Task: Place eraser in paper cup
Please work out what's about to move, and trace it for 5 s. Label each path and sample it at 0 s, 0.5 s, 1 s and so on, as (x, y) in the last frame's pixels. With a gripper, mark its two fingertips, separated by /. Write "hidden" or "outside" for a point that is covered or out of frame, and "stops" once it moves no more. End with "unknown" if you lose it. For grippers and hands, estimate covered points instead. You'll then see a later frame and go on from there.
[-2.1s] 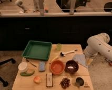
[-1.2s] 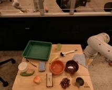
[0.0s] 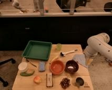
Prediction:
robot's right gripper: (87, 65)/(84, 52) (87, 66)/(82, 53) (86, 70)/(75, 58) (86, 73)/(72, 64) (86, 73)/(71, 66) (82, 75)/(67, 73) (76, 79)/(61, 85) (70, 81)/(57, 89) (69, 81)/(56, 89) (66, 81)/outside (61, 80)/(48, 89)

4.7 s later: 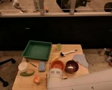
robot's right gripper: (64, 81)/outside (61, 80)/(48, 88) (59, 82)/(45, 86) (59, 82)/(44, 86) (55, 82)/(41, 87) (53, 82)/(39, 86) (53, 80)/(40, 83) (54, 79)/(41, 82) (54, 79)/(42, 83) (51, 80)/(45, 82) (47, 81)/(46, 81)

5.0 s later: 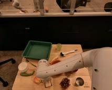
rectangular whiteboard eraser: (48, 80) (47, 80) (47, 80) (47, 80) (42, 79) (37, 77) (33, 75) (30, 73) (29, 73) (28, 72) (24, 70)
robot's right gripper: (47, 81)/(46, 81) (47, 80)/(46, 80) (46, 80)/(45, 80) (46, 80)/(45, 80) (44, 79)/(43, 79) (38, 77)/(37, 77) (33, 75)/(32, 75) (30, 74)/(29, 74) (29, 73)/(28, 74) (29, 73)/(28, 74) (24, 70)/(23, 71)

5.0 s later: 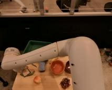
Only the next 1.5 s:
rectangular whiteboard eraser: (24, 70) (21, 68) (19, 66) (19, 65)
robot's right gripper: (24, 70)/(23, 71) (22, 69)/(21, 69) (19, 68)/(19, 68) (19, 66)/(18, 67)

